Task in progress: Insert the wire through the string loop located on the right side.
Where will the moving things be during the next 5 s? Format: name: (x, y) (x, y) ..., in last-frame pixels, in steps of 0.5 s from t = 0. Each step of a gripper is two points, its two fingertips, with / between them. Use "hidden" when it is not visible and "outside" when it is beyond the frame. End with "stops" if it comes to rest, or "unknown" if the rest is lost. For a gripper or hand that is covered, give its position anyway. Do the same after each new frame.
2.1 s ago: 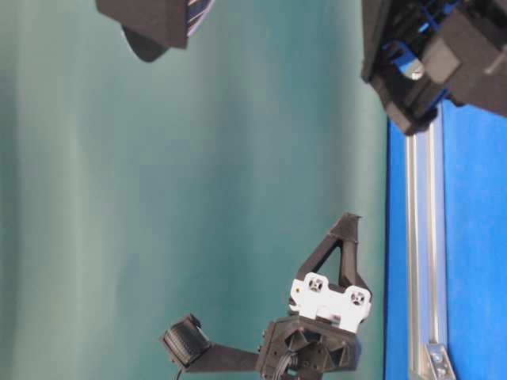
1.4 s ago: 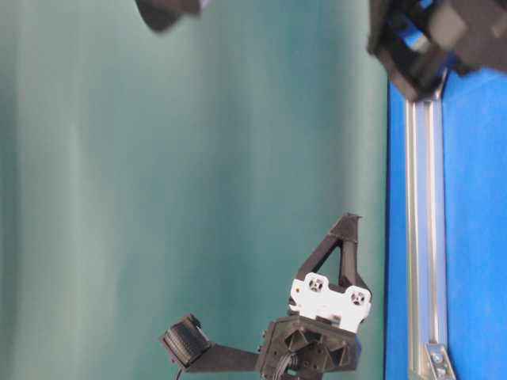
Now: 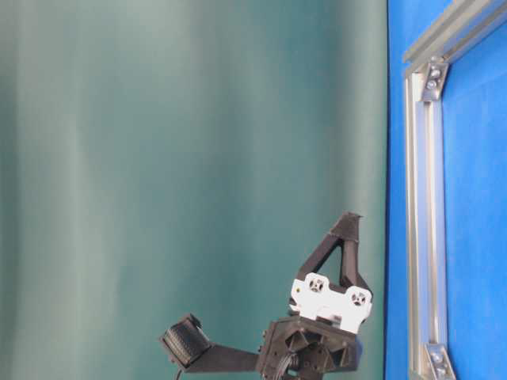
left gripper: (354, 214)/(353, 215) (355, 213)/(353, 214) (356, 212)/(354, 213) (356, 211)/(354, 213) (356, 211)/(354, 213) (356, 211)/(354, 213) (356, 211)/(354, 213) (357, 211)/(354, 213) (360, 210)/(358, 211) (379, 210)/(377, 211) (420, 217)/(416, 218)

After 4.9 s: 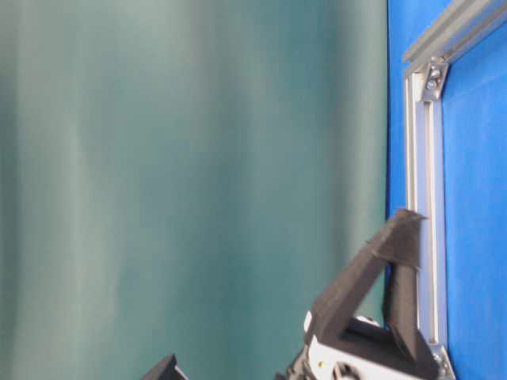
left gripper: (411, 212)/(408, 213) (448, 232)/(444, 233) (434, 187)/(430, 187) (423, 29)/(420, 32) (429, 13)/(425, 16) (464, 0)/(424, 29) (482, 8)/(459, 32) (500, 17)/(493, 36) (505, 21)/(505, 36) (505, 23)/(505, 34) (505, 34)/(505, 40)

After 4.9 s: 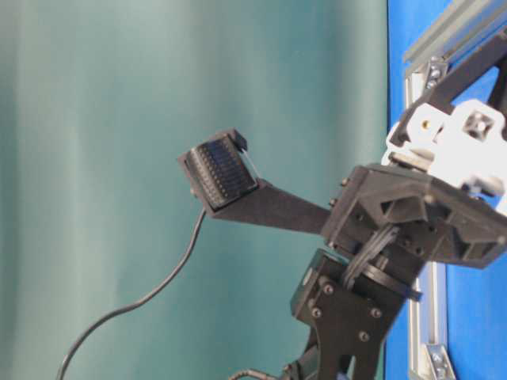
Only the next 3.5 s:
black wire: hidden hidden (500, 54) (487, 226) hidden hidden hidden hidden
left gripper: (505, 25)/(505, 32) (505, 69)/(505, 73) (505, 113)/(502, 116) outside outside outside outside outside

